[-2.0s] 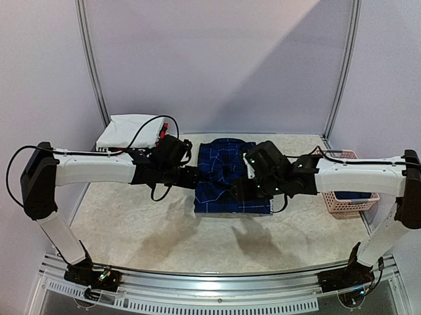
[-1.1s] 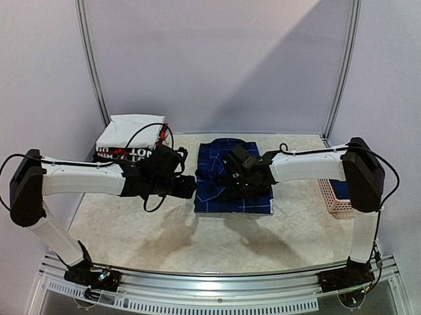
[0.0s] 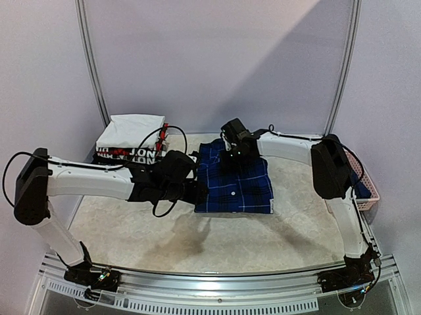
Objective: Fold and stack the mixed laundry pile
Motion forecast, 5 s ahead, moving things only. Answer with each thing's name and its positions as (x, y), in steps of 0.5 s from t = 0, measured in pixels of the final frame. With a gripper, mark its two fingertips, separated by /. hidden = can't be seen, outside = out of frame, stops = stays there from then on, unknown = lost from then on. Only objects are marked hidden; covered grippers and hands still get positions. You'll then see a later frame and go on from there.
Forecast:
robot's left gripper: (192, 188)/(209, 192) (211, 187)/(221, 190) (212, 196)/(220, 198) (203, 206)/(210, 207) (203, 192)/(214, 194) (229, 188)/(238, 190) (242, 206)/(249, 209) (241, 208)/(249, 211) (237, 193)/(247, 197) (227, 189)/(236, 193) (228, 197)/(236, 201)
robot's right gripper: (222, 163)/(233, 161) (236, 152)/(245, 151) (249, 166)/(256, 166) (248, 172)/(253, 172) (244, 157)/(256, 158) (251, 191)/(256, 191) (260, 207)/(265, 207) (261, 207)/(266, 207) (258, 181)/(262, 181) (260, 188)/(263, 189) (261, 196)/(265, 197)

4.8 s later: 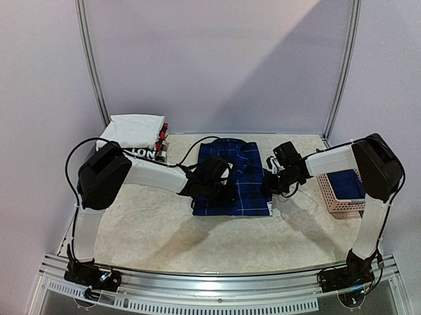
blue plaid shirt: (232, 180) (232, 194) (232, 197) (232, 197) (232, 197) (232, 197) (229, 203) (226, 223) (226, 229) (226, 230) (227, 227)
robot's left gripper: (227, 193)/(236, 196) (225, 212)/(235, 218) (222, 212)/(232, 231) (223, 227)/(223, 247) (231, 221)/(231, 239) (233, 229)/(233, 231) (230, 238)/(230, 240) (222, 262)/(222, 263) (223, 259)/(223, 260) (227, 248)/(227, 250) (226, 235)/(226, 236)
robot's right gripper: (260, 190)/(264, 191) (265, 205)/(270, 205) (269, 195)/(277, 195) (276, 197)/(289, 198) (278, 198)/(292, 199) (279, 199)/(293, 199) (269, 197)/(281, 197) (245, 206)/(252, 204) (232, 225)/(235, 223) (225, 243)/(226, 241) (227, 238)/(232, 235)

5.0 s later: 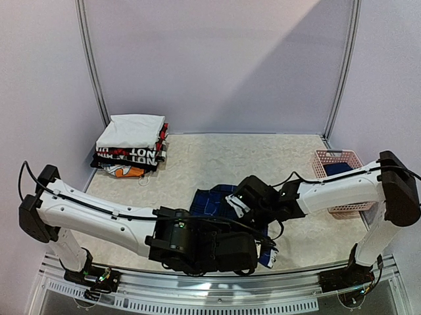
blue plaid shirt: (228, 226) (229, 214) (229, 209) (228, 211) (226, 215) (226, 216) (228, 216) (229, 216) (228, 214) stops
robot's left gripper: (226, 234)/(226, 236) (223, 220)/(223, 222) (223, 211)/(223, 213) (222, 213)/(222, 215) (223, 200)/(223, 201) (232, 192)/(232, 193) (235, 189)/(235, 190) (236, 190)/(236, 191) (235, 187)/(236, 195) (225, 164)/(231, 181) (217, 176)/(229, 190)
robot's right gripper: (227, 235)/(233, 232) (250, 223)/(255, 221) (251, 217)/(254, 217) (242, 227)/(243, 226) (245, 237)/(246, 237) (252, 240)/(253, 240) (270, 234)/(271, 234) (289, 222)/(291, 221) (291, 221)/(292, 221) (278, 220)/(279, 219) (263, 208)/(264, 208)

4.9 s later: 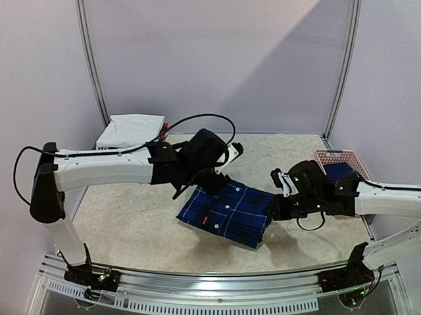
robot's left gripper: (214, 167)/(227, 181) (237, 197)/(248, 211) (241, 216)/(251, 227) (240, 199)/(253, 210) (215, 178)/(225, 184) (204, 184)/(213, 188) (197, 189)/(206, 193) (205, 185)/(215, 190) (202, 216)/(210, 221) (200, 228)/(207, 232) (193, 227)/(200, 232)
robot's right gripper: (263, 211)/(264, 211) (264, 202)/(264, 202) (255, 202)/(256, 202) (248, 190)/(249, 190) (248, 190)/(250, 190) (254, 194)/(256, 195) (250, 186)/(252, 187) (238, 196)/(240, 196) (243, 212)/(246, 212) (255, 215)/(257, 215) (261, 214)/(264, 214)

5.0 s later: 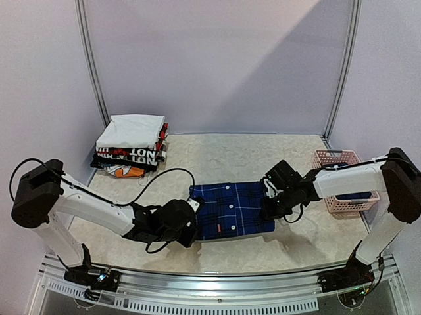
robot's left gripper: (193, 227)/(200, 232) (180, 214)/(194, 222) (167, 204)/(185, 209) (154, 207)/(170, 208) (149, 208)/(164, 208) (153, 209)/(167, 208) (166, 211)/(181, 206) (181, 210)/(193, 202) (191, 208)/(199, 198) (198, 204)/(201, 197) (202, 201)/(202, 201)
robot's right gripper: (261, 214)/(264, 214) (269, 212)/(273, 211) (230, 206)/(242, 203) (187, 234)/(203, 225) (186, 241)/(198, 234) (197, 235)/(198, 234) (202, 235)/(203, 234) (201, 229)/(202, 228) (201, 230)/(202, 230) (200, 231)/(201, 231) (199, 232)/(208, 227)

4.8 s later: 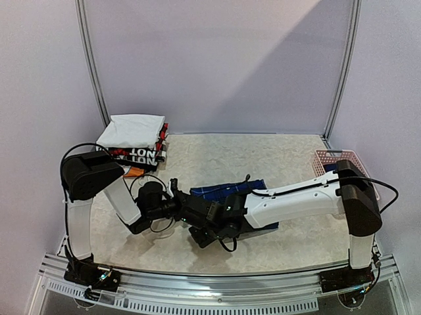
blue plaid shirt: (233, 209) (232, 208) (230, 207) (223, 206) (211, 199) (195, 182) (178, 160) (165, 145) (155, 133) (145, 122) (141, 121)
robot's left gripper: (201, 202)/(201, 200) (202, 199)/(202, 199) (200, 192)/(200, 192) (194, 191)/(194, 191) (183, 180)/(184, 180) (177, 155)/(177, 155) (168, 135)/(168, 135) (153, 111)/(154, 111) (143, 93)/(143, 93) (136, 92)/(136, 92) (126, 94)/(126, 94)
robot's right gripper: (201, 232)/(203, 230) (212, 230)/(227, 220) (247, 194)/(254, 192) (256, 205)/(257, 205) (264, 209)/(266, 209) (271, 209)/(285, 209) (276, 211)/(291, 211) (279, 212)/(293, 212) (279, 213)/(293, 212) (279, 214)/(293, 213) (278, 217)/(292, 216)

